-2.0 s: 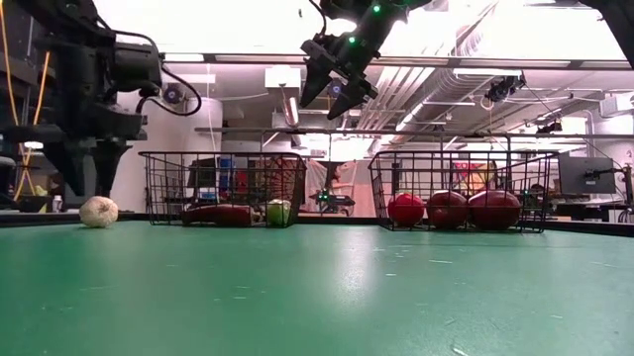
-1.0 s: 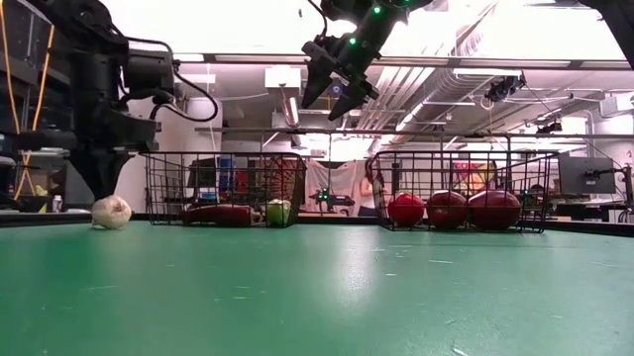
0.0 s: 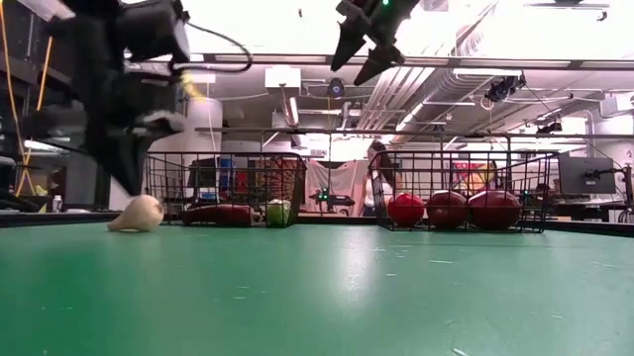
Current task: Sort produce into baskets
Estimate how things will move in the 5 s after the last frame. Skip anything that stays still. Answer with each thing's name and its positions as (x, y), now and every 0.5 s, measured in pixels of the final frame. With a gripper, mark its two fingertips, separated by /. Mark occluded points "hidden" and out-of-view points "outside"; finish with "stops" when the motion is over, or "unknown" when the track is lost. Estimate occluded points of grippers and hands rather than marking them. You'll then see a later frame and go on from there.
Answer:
white garlic bulb: (139, 214) (138, 214) (137, 214) (137, 214) (137, 214) (147, 199) (174, 164) (201, 129) (226, 131) (247, 189) (256, 212)
robot's left gripper: (135, 197)/(135, 197) (156, 129)/(156, 125) (131, 149)/(133, 141) (149, 157)/(140, 154) (154, 188)/(133, 195) (148, 219)/(127, 226) (143, 205)/(135, 206) (207, 83)/(207, 82) (230, 124)/(238, 126) (228, 109)/(242, 98) (192, 67)/(207, 28)
robot's right gripper: (333, 72)/(355, 87) (341, 69)/(362, 83) (352, 78)/(370, 89) (352, 78)/(370, 89) (349, 76)/(367, 87) (348, 75)/(367, 87) (348, 75)/(367, 88) (343, 72)/(363, 85) (344, 72)/(367, 87) (355, 80)/(377, 93) (379, 89)/(389, 102)

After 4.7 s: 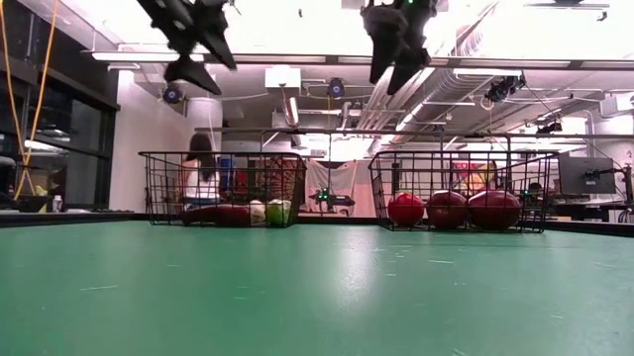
yellow citrus fruit: hidden hidden hidden hidden hidden hidden hidden (266, 15) (348, 56) (405, 158) (409, 209)
robot's left gripper: (222, 95)/(236, 73) (168, 78)/(188, 37) (154, 99)/(167, 52) outside outside outside outside (160, 13)/outside (375, 74)/(388, 53) (410, 120)/(431, 103) (417, 128)/(435, 101)
robot's right gripper: (372, 84)/(390, 96) (391, 114)/(397, 135) (353, 57)/(339, 106) (314, 13)/(347, 87) outside/(354, 79) (348, 30)/(373, 98) (354, 25)/(377, 96) outside outside outside outside

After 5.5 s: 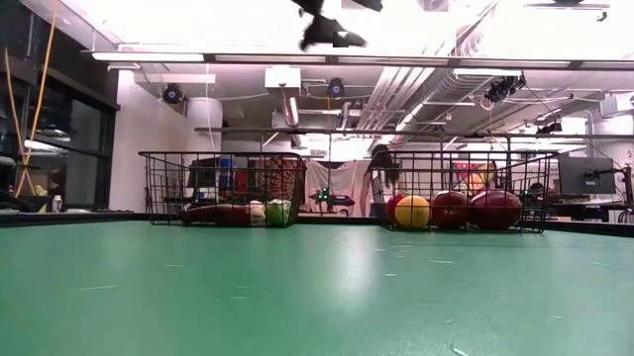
robot's left gripper: (369, 45)/(387, 14) (233, 49)/outside (201, 80)/(201, 34) (212, 67)/(208, 20) (212, 68)/(209, 20) (211, 69)/(208, 21) (208, 72)/(208, 23) (205, 70)/(204, 16) outside outside outside
robot's right gripper: outside outside/(418, 10) outside outside outside outside outside outside (378, 63)/(379, 65) outside/(609, 132) outside

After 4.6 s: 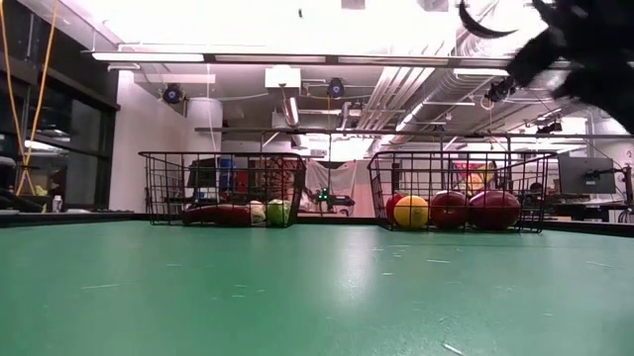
red chili pepper: hidden hidden (630, 196) (342, 91) (278, 95) (253, 212) stops
red chili pepper with green top: hidden hidden hidden hidden hidden hidden hidden hidden hidden (28, 161) (146, 117)
robot's left gripper: outside outside outside outside outside outside outside outside outside outside (228, 72)/(229, 70)
robot's right gripper: outside outside outside (337, 85)/(344, 94) (272, 79)/(281, 85) (253, 88)/(279, 105) (321, 66)/(337, 76) (435, 57)/(450, 73) (446, 59)/(464, 85) (450, 57)/(467, 85) (425, 37)/(444, 71)

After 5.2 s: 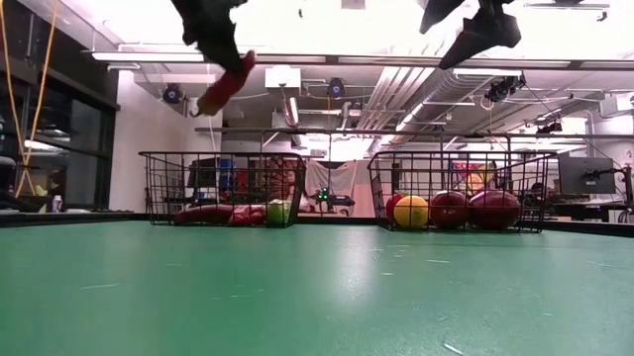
red chili pepper with green top: (225, 87) (227, 205) (224, 213) stops
red strawberry: hidden hidden hidden hidden hidden hidden hidden hidden (301, 46) (384, 109) (402, 140)
robot's left gripper: (242, 77)/(244, 76) (232, 105)/(244, 102) (167, 50)/(166, 7) outside outside outside outside outside (262, 48)/(262, 35) (395, 115)/(403, 107) (405, 134)/(416, 125)
robot's right gripper: (420, 36)/(441, 69) (417, 34)/(439, 68) (421, 32)/(440, 67) (421, 32)/(440, 67) (421, 32)/(440, 67) (419, 35)/(438, 69) (416, 53)/(437, 85) (412, 40)/(432, 75) outside outside outside

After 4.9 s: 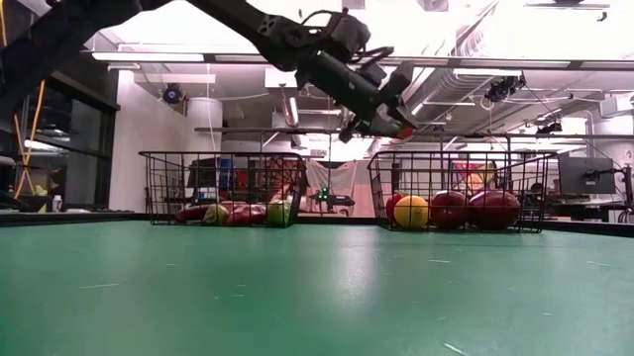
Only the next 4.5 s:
red strawberry: (404, 130) (393, 182) (391, 195) (390, 200) stops
small pale green vegetable: hidden hidden hidden hidden hidden hidden hidden hidden (321, 96) (263, 81)
robot's left gripper: (405, 135)/(416, 126) (401, 139)/(417, 127) (386, 140)/(398, 122) (290, 93)/(295, 53) (241, 106)/(243, 61) (245, 101)/(245, 57) (252, 82)/(251, 35) outside outside outside
robot's right gripper: outside outside outside outside outside outside outside outside (313, 97)/(322, 113) (251, 80)/(260, 93)

